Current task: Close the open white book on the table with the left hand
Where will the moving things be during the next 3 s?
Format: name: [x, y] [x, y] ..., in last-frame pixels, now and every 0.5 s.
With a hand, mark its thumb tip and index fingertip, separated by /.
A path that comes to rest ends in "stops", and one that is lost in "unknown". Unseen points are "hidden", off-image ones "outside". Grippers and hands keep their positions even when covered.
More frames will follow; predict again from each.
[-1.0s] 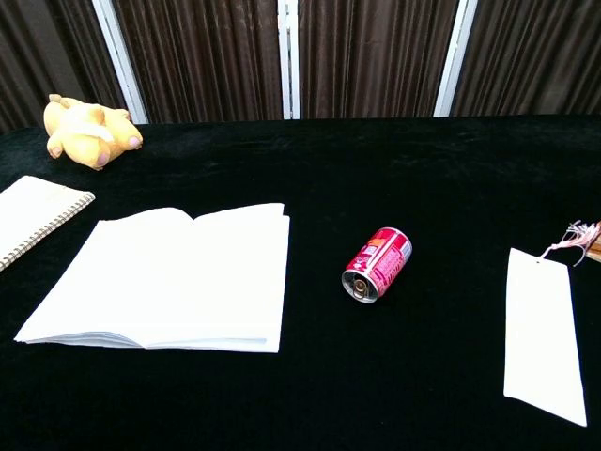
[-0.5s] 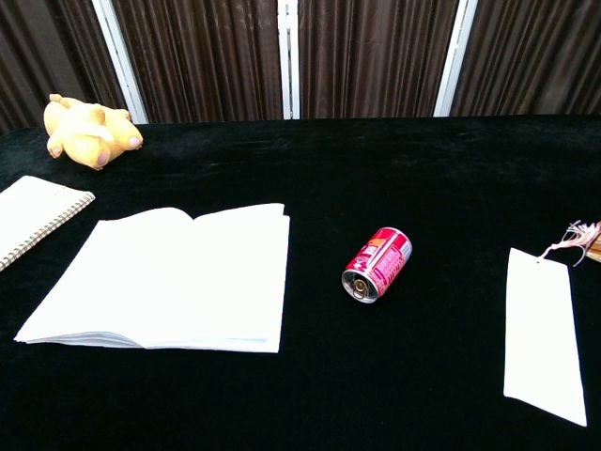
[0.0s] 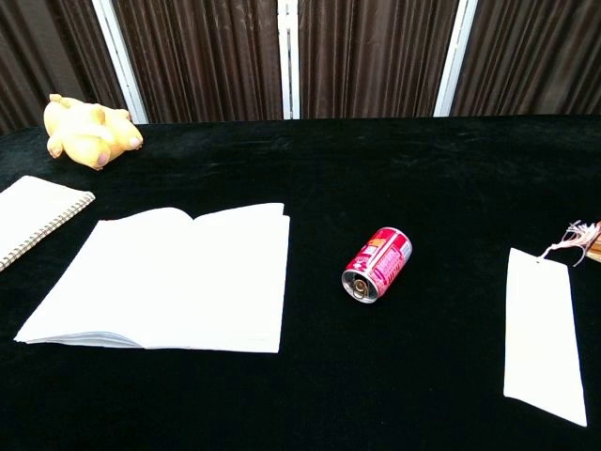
white book: [174, 281] [174, 281] [175, 280] [183, 274] [185, 249] [208, 250] [232, 272]
left robot hand: outside [8, 321]/[39, 206] [45, 345]/[98, 230] [65, 332]/[116, 232] [81, 252]/[135, 182] [118, 228]/[167, 128] [91, 234]/[128, 122]

